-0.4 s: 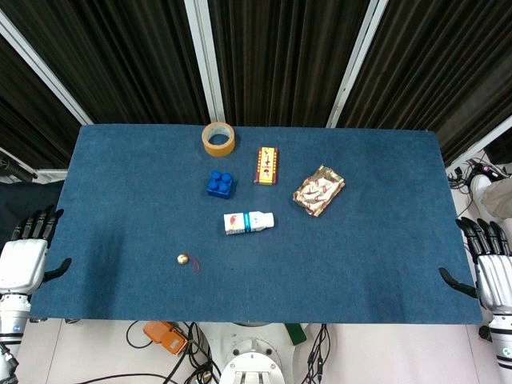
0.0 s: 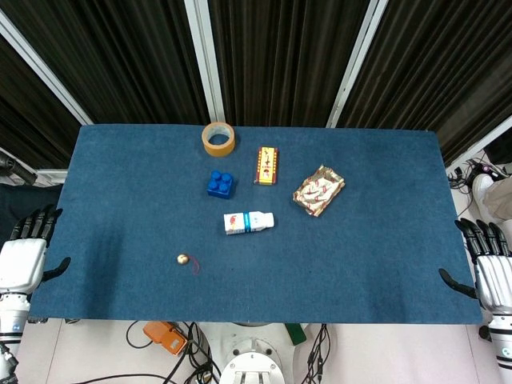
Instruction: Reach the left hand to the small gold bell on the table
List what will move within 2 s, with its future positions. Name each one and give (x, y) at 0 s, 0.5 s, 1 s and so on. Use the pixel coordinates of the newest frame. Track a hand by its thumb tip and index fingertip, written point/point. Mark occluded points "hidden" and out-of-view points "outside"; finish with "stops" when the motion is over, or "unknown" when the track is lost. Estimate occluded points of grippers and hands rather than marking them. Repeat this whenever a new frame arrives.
left robot hand: (69, 258)/(62, 210) (99, 270)/(98, 222) (165, 280)/(175, 237) (176, 275)/(186, 245) (178, 268)/(183, 253)

